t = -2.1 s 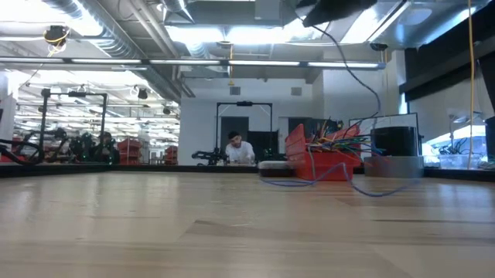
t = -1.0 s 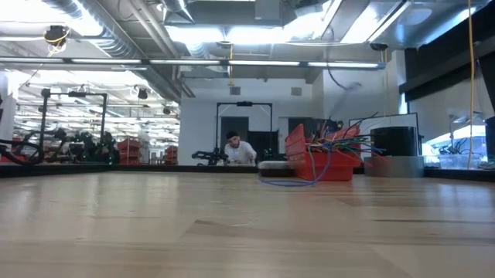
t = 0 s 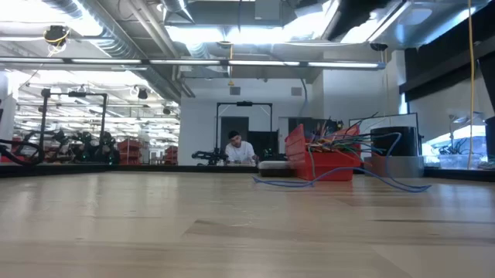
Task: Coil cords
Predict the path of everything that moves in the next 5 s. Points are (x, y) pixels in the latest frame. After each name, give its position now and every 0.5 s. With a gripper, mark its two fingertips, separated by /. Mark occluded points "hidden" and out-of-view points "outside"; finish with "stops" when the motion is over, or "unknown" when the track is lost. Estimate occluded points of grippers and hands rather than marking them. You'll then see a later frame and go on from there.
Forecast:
blue cord: (334, 143) (332, 142) (331, 141) (331, 141) (331, 141) (336, 143) (333, 143) (325, 144) (339, 143) (344, 145) (350, 147)
black spool: hidden hidden hidden (226, 0) (227, 0) (228, 0) hidden hidden (217, 10) hidden hidden
robot's left gripper: outside outside outside outside outside outside outside outside (200, 7)/(199, 7) outside outside
robot's right gripper: (332, 35)/(330, 40) outside/(275, 5) outside outside outside outside outside (258, 21)/(258, 21) outside outside (281, 24)/(281, 24)

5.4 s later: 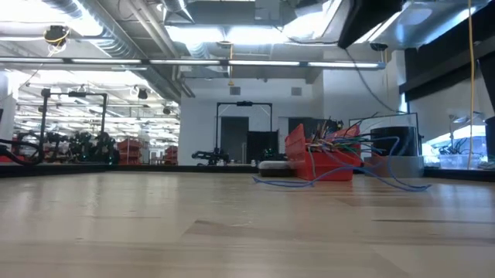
blue cord: (354, 148) (340, 152) (338, 152) (337, 152) (339, 149) (339, 146) (334, 144) (336, 146) (346, 148) stops
robot's right gripper: (340, 48)/(340, 48) (340, 47)/(335, 46) (262, 26)/(267, 25) (252, 38)/(255, 42) (261, 4)/(261, 4) outside outside (296, 60)/(296, 60) (347, 40)/(346, 40) (319, 11)/(319, 9) outside/(316, 1)

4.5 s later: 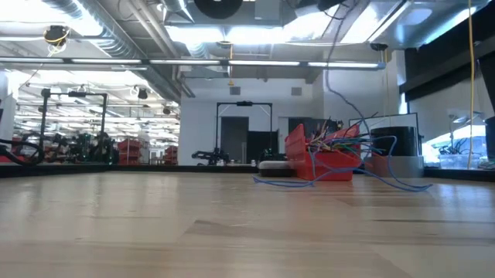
blue cord: (346, 147) (345, 144) (341, 144) (337, 144) (335, 144) (332, 144) (332, 144) (318, 146) (311, 148) (336, 147) (329, 146)
robot's right gripper: (319, 11)/(319, 9) outside/(316, 1) outside outside outside outside/(259, 2) outside outside (272, 24)/(272, 24) outside outside

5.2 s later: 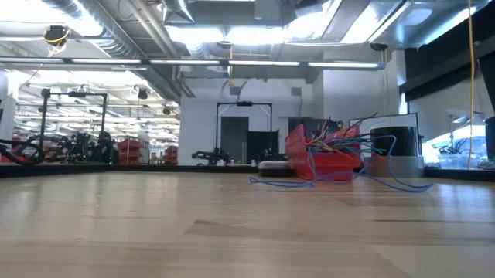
blue cord: (322, 145) (340, 146) (353, 153) (364, 159) (367, 160) (367, 159) stops
robot's right gripper: outside (322, 39)/(322, 39) (382, 49)/(378, 48) (375, 25)/(372, 29) (353, 29)/(352, 33) (335, 53)/(335, 56) (333, 66)/(334, 68) (333, 69)/(334, 70) (331, 71)/(333, 72) (328, 68)/(330, 69) (322, 68)/(320, 64)

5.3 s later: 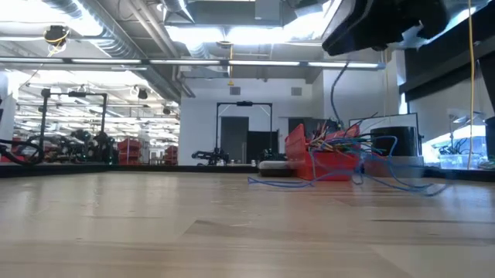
blue cord: (362, 158) (358, 158) (353, 158) (341, 158) (336, 158) (344, 159) (347, 164) (348, 164) (349, 164) stops
robot's right gripper: (326, 53)/(322, 49) (369, 18)/(361, 15) (391, 87)/(384, 78) (376, 87)/(381, 80) (358, 33)/(367, 31) (371, 76)/(371, 70) (358, 77)/(361, 68) (336, 79)/(337, 74) (315, 83)/(317, 77) (301, 101)/(301, 95) (288, 77)/(290, 71)

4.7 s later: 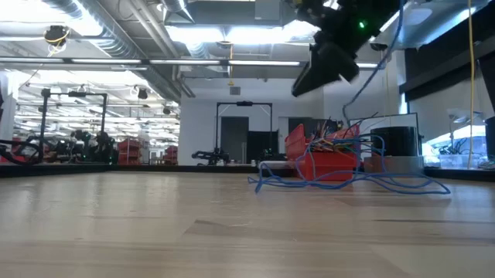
blue cord: (351, 164) (353, 168) (353, 172) (350, 177) (350, 177) (350, 177) (351, 177) (343, 170) (336, 164) stops
black spool: hidden hidden (296, 96) (292, 164) (292, 164) (292, 164) (292, 163) (285, 101) (273, 41) (265, 15) (265, 3)
robot's left gripper: outside outside (285, 84)/(285, 85) (278, 69)/(272, 80) (219, 18)/(218, 25) (221, 79)/(218, 85) (281, 130)/(277, 143) (289, 142)/(288, 143) (259, 29)/(260, 29) outside outside
robot's right gripper: (295, 94)/(296, 87) (290, 73)/(291, 67) (291, 118)/(289, 110) (291, 124)/(289, 115) (284, 108)/(284, 101) (327, 39)/(324, 41) (352, 72)/(349, 73) (346, 64)/(342, 66) (334, 6)/(329, 16) (286, 19)/(291, 21) (283, 35)/(286, 36)

